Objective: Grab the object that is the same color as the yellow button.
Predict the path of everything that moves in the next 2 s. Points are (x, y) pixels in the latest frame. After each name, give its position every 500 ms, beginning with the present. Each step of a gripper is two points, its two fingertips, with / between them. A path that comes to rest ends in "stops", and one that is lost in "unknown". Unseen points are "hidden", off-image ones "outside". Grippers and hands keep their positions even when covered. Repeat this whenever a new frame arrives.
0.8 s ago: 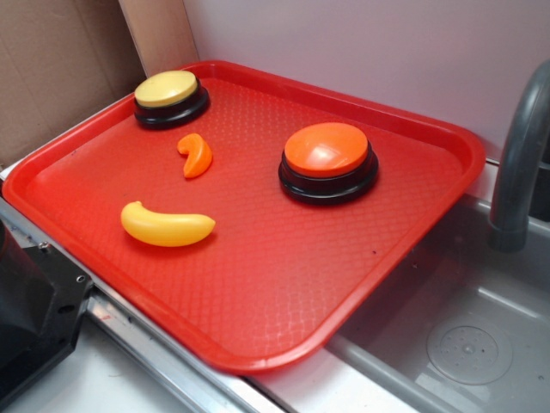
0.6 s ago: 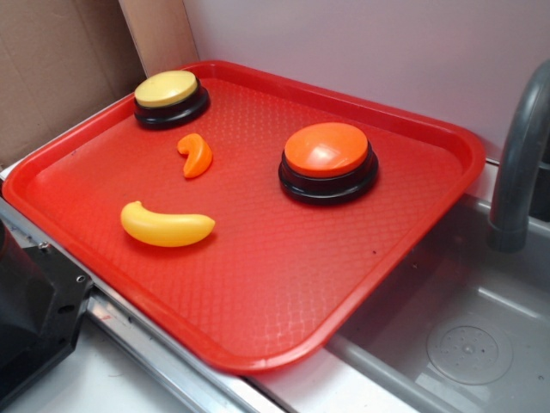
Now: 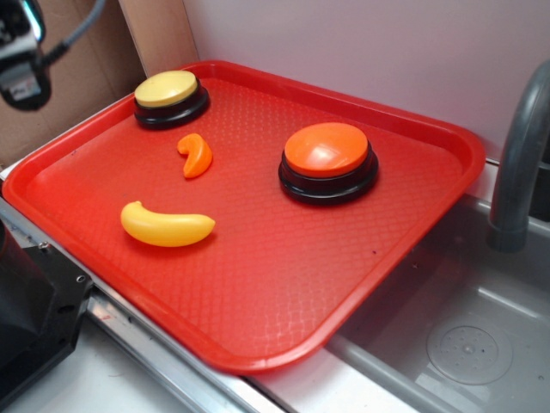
robot's right gripper: (35, 42)/(48, 84) (100, 121)/(88, 169) (160, 184)/(140, 234) (174, 214)/(155, 265) (171, 230)/(161, 264)

